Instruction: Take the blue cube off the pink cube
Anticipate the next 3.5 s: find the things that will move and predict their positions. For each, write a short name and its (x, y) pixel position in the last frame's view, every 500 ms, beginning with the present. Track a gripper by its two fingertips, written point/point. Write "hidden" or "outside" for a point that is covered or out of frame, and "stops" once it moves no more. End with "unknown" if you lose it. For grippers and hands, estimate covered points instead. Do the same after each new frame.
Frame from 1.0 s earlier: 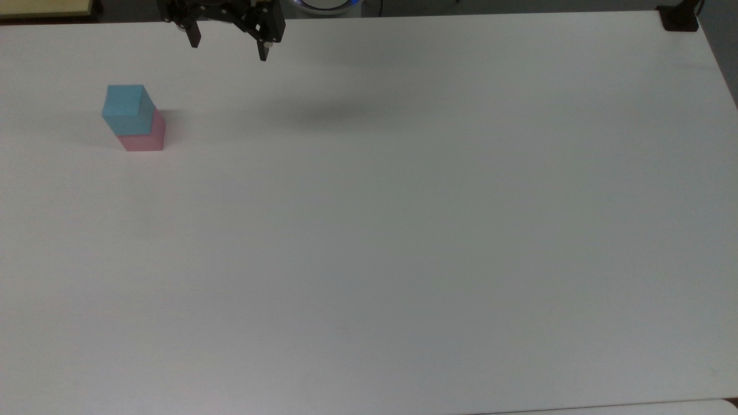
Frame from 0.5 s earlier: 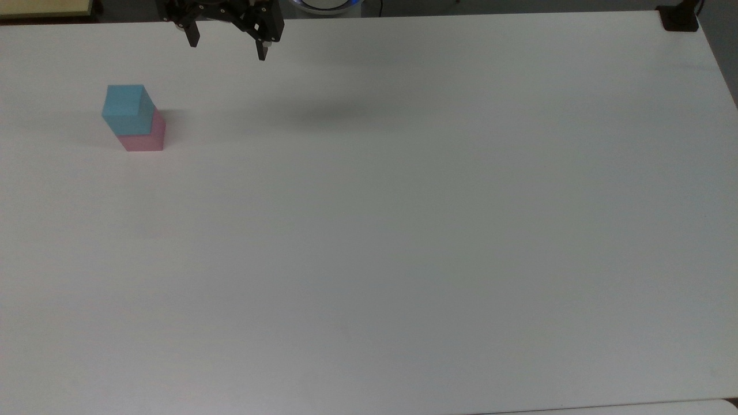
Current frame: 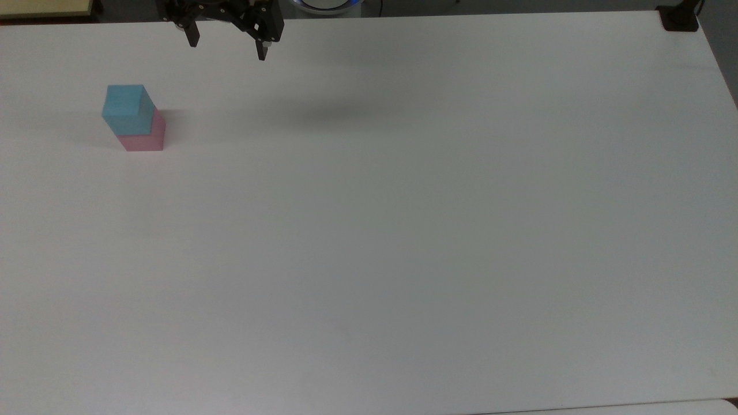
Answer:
blue cube: (129, 110) (129, 110) (129, 110) (129, 110) (129, 110) (144, 114) (225, 133) (324, 160)
gripper: (199, 49)/(260, 62) (182, 46)/(242, 60) (98, 35)/(157, 42) (79, 85)/(132, 91) (94, 99)/(145, 102) (117, 108)/(147, 109) (208, 131)/(240, 130) (315, 171)/(345, 171)

